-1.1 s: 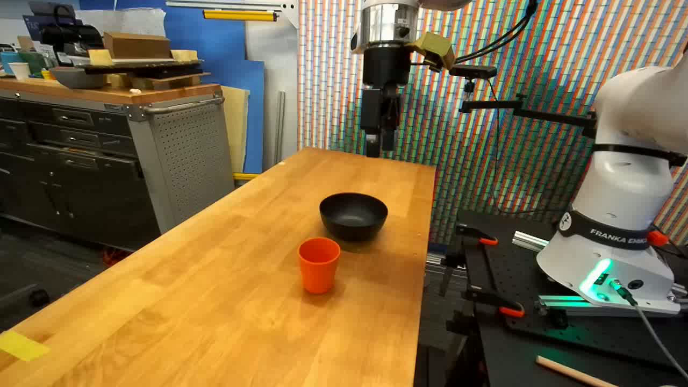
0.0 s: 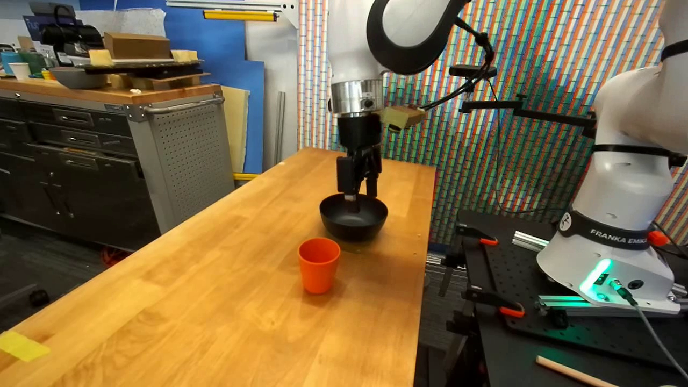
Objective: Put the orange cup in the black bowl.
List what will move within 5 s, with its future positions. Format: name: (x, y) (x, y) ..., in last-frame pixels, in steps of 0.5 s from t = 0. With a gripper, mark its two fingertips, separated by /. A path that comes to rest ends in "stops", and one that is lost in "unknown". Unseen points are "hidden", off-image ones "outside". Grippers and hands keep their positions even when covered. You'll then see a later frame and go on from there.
orange cup: (318, 266) (318, 266) (318, 265) (316, 263) (309, 253) (316, 203) (351, 176) (366, 198) (358, 213) stops
gripper: (371, 196)/(355, 211) (353, 223)/(336, 243) (334, 234)/(315, 258) (326, 246)/(317, 257) (320, 248)/(319, 249) (322, 190)/(321, 191) (368, 168)/(366, 168) (380, 199)/(378, 199) (368, 208)/(365, 209) (374, 184)/(355, 190) (404, 162)/(382, 179)

